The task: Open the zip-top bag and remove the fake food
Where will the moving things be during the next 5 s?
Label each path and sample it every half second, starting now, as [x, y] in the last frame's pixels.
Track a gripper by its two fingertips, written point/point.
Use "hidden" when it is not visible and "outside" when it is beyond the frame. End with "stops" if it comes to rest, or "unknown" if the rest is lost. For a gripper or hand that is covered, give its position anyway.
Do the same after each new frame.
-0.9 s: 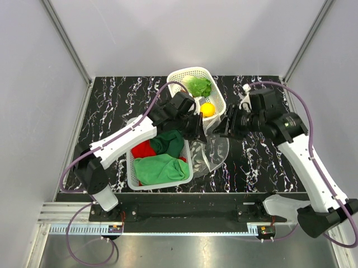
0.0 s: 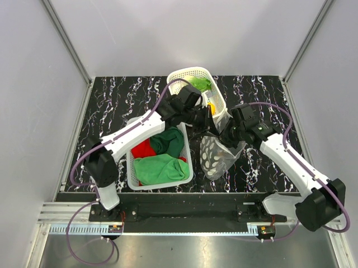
clear polka-dot zip-top bag: [221, 149] [222, 149] [215, 151] [208, 154] [213, 155] [220, 157] [219, 160] [216, 162] [219, 154] [221, 146] [221, 146]
robot's left gripper: [219, 136]/[219, 136] [222, 137]/[222, 137] [218, 143]/[218, 143] [216, 145]/[216, 145] [213, 146]/[213, 146] [225, 140]/[225, 140] [216, 154]/[216, 154] [215, 154]/[215, 154] [211, 153]/[211, 153] [211, 150]/[211, 150] [207, 142]/[207, 142]
robot's right gripper: [215, 141]/[216, 142] [216, 147]/[219, 148] [209, 149]/[214, 151] [198, 150]/[207, 153] [192, 156]/[200, 158] [210, 150]/[221, 152] [212, 161]/[223, 163] [202, 162]/[211, 164] [209, 158]/[219, 160] [213, 152]/[224, 155] [212, 156]/[222, 159]

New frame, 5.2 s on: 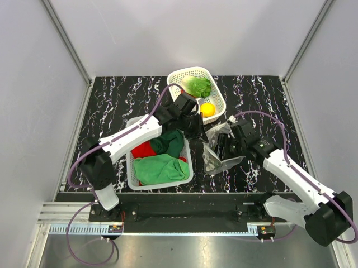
clear polka-dot zip-top bag: [221, 150] [225, 151] [228, 151] [227, 150] [221, 151] [215, 151] [213, 152] [212, 153] [211, 146] [222, 144] [241, 148]
dark green fake avocado: hidden [219, 150] [216, 149] [208, 149] [206, 131] [202, 98] [193, 94] [189, 103] hidden hidden [186, 106]
robot's left gripper: [208, 141]/[208, 141] [212, 143]/[212, 143] [209, 144]/[209, 144] [205, 146]/[205, 146] [199, 150]/[199, 150] [193, 150]/[193, 150] [192, 153]/[192, 153] [190, 154]/[190, 154] [194, 144]/[194, 144] [211, 147]/[218, 148] [218, 154]/[237, 163]
robot's right gripper: [212, 158]/[222, 159] [212, 144]/[222, 148] [212, 143]/[222, 149] [203, 148]/[210, 152] [202, 135]/[209, 136] [200, 96]/[209, 97] [190, 92]/[199, 93] [186, 105]/[198, 107] [196, 103]/[213, 105] [243, 108]/[264, 116] [251, 129]/[272, 138]

